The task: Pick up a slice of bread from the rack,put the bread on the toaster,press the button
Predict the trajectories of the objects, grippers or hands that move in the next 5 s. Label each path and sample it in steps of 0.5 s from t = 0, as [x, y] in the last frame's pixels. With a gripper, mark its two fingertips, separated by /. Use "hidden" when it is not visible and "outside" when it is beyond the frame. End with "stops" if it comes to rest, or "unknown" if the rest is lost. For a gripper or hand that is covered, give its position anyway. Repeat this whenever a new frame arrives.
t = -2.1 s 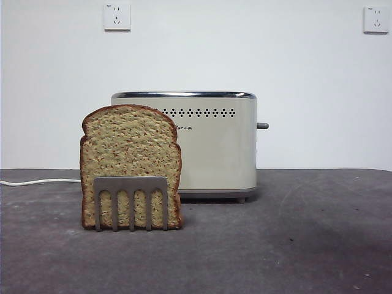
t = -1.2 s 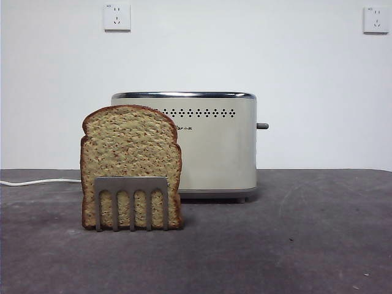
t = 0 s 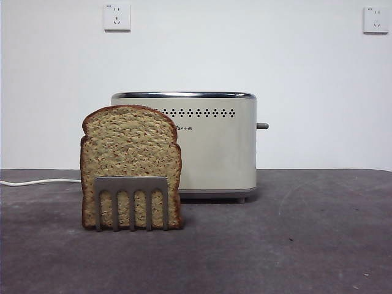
slice of bread: [131, 168] [131, 168] [131, 168] [130, 165] [137, 104] [163, 15] [177, 29] [179, 65] [180, 71] [186, 71] [188, 88]
left gripper: outside outside [126, 114]/[129, 108] [128, 128]/[130, 122] [129, 123]/[130, 119] outside outside [178, 50]/[179, 48] [179, 50]/[180, 48] [185, 50]/[187, 48] [186, 55]/[188, 53]

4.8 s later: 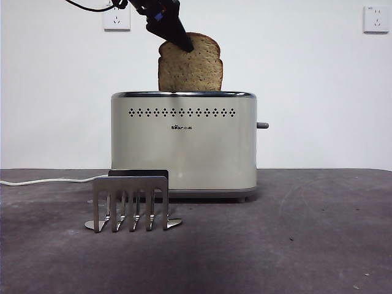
slice of bread: [190, 72] [184, 106] [184, 106] [184, 106] [184, 117] [184, 126] [183, 119] [183, 110] [183, 105] stops
grey toaster lever: [262, 126] [263, 128] [263, 128] [263, 128] [263, 140] [263, 153] [263, 144] [263, 131] [262, 127] stops
left gripper: [190, 51]/[192, 50] [181, 59]/[183, 56] outside outside outside outside outside outside outside outside outside
right gripper: outside outside [281, 56]/[282, 57] [265, 102]/[267, 103] [258, 132]/[260, 133] [256, 146]/[258, 147] [259, 138]/[261, 139] [262, 129]/[264, 130] outside outside outside

